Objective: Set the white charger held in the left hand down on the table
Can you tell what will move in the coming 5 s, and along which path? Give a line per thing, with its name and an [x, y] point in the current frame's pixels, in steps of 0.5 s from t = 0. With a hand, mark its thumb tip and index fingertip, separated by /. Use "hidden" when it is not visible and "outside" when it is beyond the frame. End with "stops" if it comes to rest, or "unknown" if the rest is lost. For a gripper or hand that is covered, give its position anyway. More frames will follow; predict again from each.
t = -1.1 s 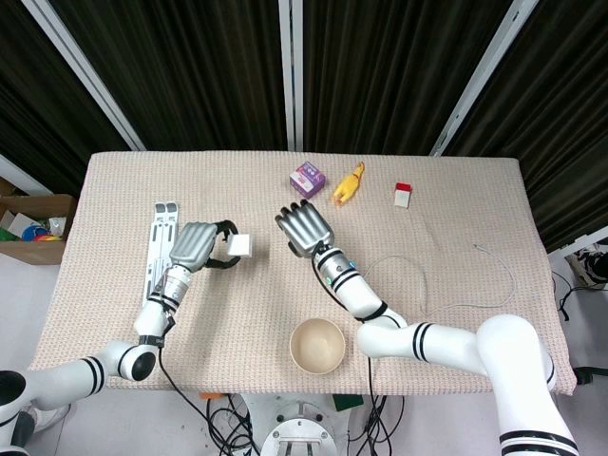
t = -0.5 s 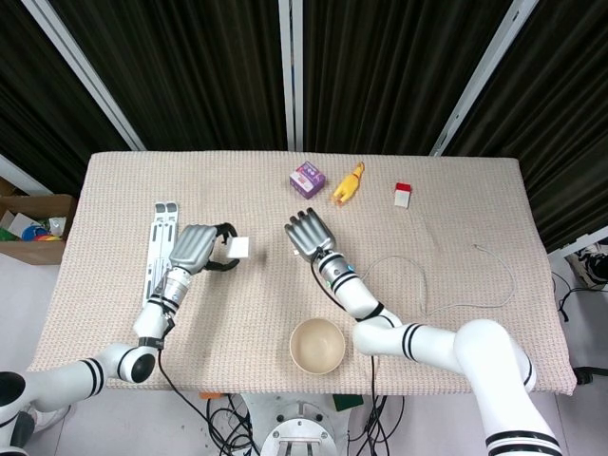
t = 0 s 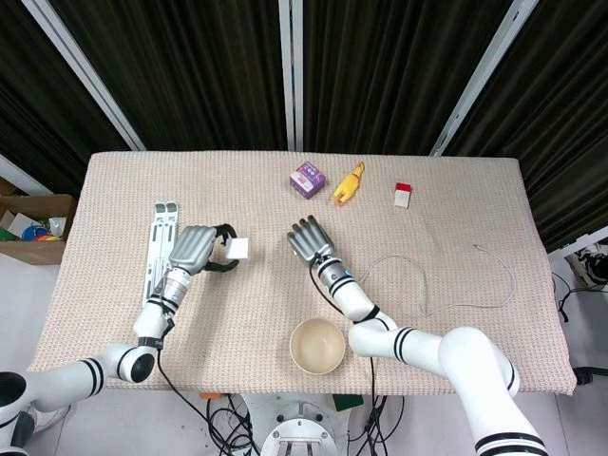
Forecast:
white charger: [237, 249] [236, 249] [235, 249] [234, 247] [243, 239] [258, 235] [262, 228] [264, 228] [267, 228] stops
left robot hand: [237, 261]/[235, 235] [235, 261]/[233, 235] [234, 261]/[232, 235] [234, 260]/[232, 234] [242, 253]/[241, 225] [257, 248]/[256, 221] [262, 242]/[258, 215] [265, 241]/[260, 214] [267, 242]/[263, 215] stops
right robot hand: [296, 249]/[289, 235] [295, 247]/[287, 235] [295, 247]/[289, 236] [295, 244]/[288, 232] [304, 234]/[300, 218] [304, 235]/[300, 219] [295, 232]/[291, 217] [290, 228]/[286, 212] [286, 226]/[282, 211] [284, 227]/[279, 212] [282, 228]/[277, 213]

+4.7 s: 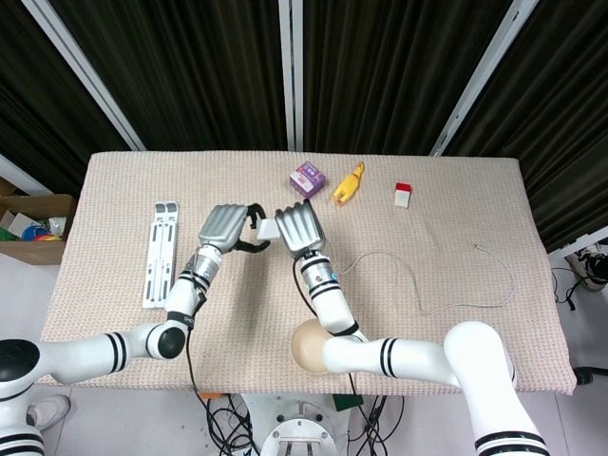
white charger: [269, 229] [268, 231] [268, 232] [267, 232] [266, 233] [268, 235] [269, 236] [265, 235] [264, 239] [263, 247] [262, 253]
left robot hand: [268, 243]/[264, 216] [269, 244]/[264, 218] [268, 245]/[264, 219] [267, 245]/[263, 219] [267, 247]/[263, 219] [268, 249]/[265, 221] [270, 249]/[267, 221] [266, 248]/[262, 221] [264, 253]/[261, 226] [262, 259]/[262, 233] [247, 261]/[249, 230]
right robot hand: [283, 227]/[278, 213] [281, 228]/[275, 214] [280, 228]/[275, 214] [282, 228]/[275, 212] [286, 230]/[283, 215] [287, 232]/[283, 216] [285, 232]/[281, 217] [293, 233]/[283, 202] [321, 241]/[309, 206] [343, 255]/[333, 206] [378, 266]/[373, 202]

